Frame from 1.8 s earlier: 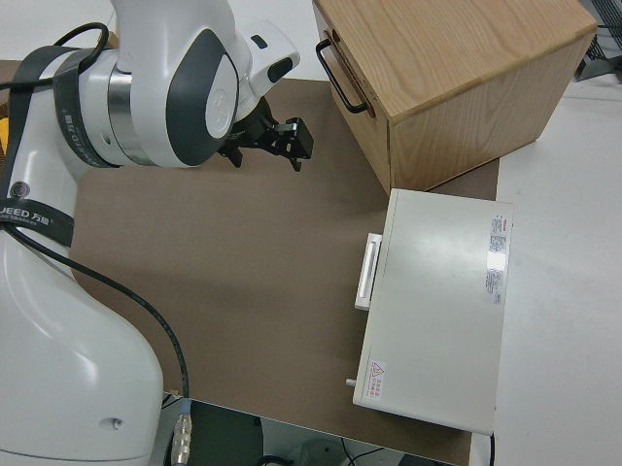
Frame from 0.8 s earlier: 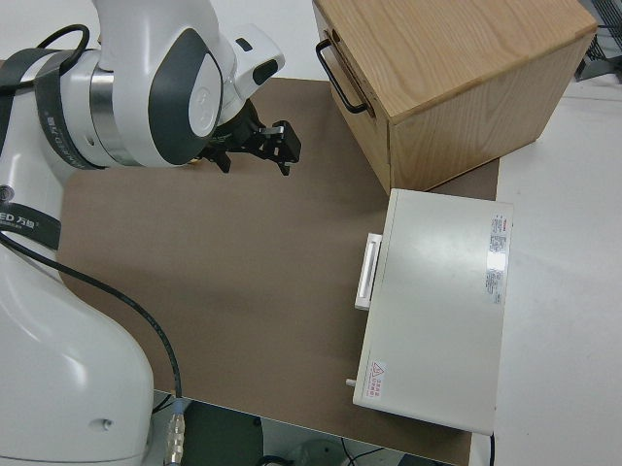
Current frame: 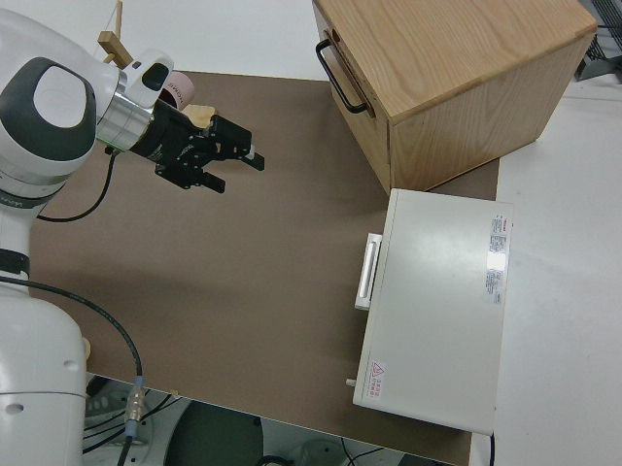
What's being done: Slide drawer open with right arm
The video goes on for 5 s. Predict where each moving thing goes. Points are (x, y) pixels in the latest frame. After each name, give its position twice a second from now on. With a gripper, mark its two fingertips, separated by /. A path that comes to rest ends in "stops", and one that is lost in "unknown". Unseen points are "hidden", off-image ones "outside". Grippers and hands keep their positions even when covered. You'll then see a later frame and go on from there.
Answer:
robot's right gripper: (264, 167)/(226, 188) (259, 154)/(242, 189) (258, 133)/(255, 173) (270, 119)/(270, 154) (298, 97)/(298, 130) (321, 92)/(319, 123) (342, 77)/(340, 108) (343, 78)/(342, 104) (350, 78)/(348, 99) (352, 86)/(351, 92) (349, 86)/(349, 93)

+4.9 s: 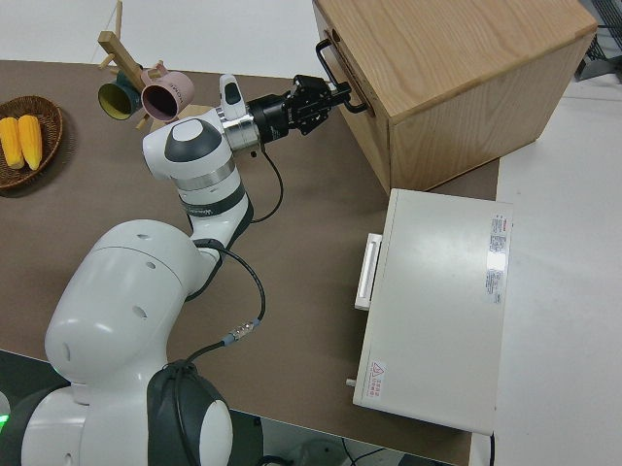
wooden drawer with black handle: (420, 52) (394, 62) (360, 75) (333, 88) (312, 97) (292, 107) (286, 112) stops
robot's right gripper: (351, 86)/(350, 92) (327, 96)/(327, 102) (289, 114)/(289, 120) (254, 130)/(254, 135) (222, 145)/(223, 150) (211, 152)/(212, 157) (209, 153)/(210, 158) (182, 144)/(186, 158) (170, 134)/(179, 163) (155, 143)/(164, 172) (150, 162)/(148, 189)

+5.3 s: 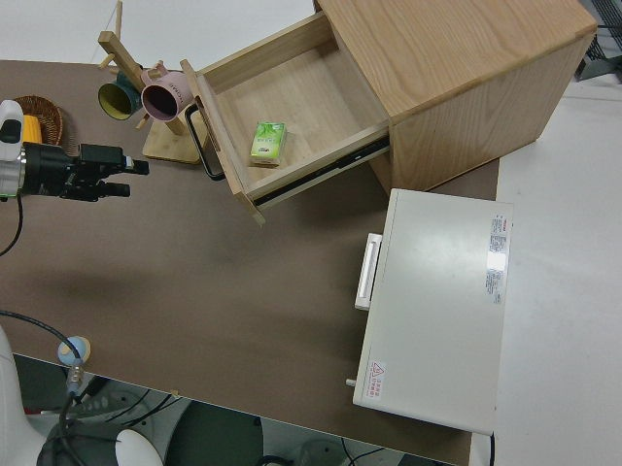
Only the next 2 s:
robot's right gripper: (148, 169)/(132, 191) (169, 182)/(128, 187) (220, 177)/(169, 171) (264, 178)/(211, 166) (273, 179)/(220, 166)

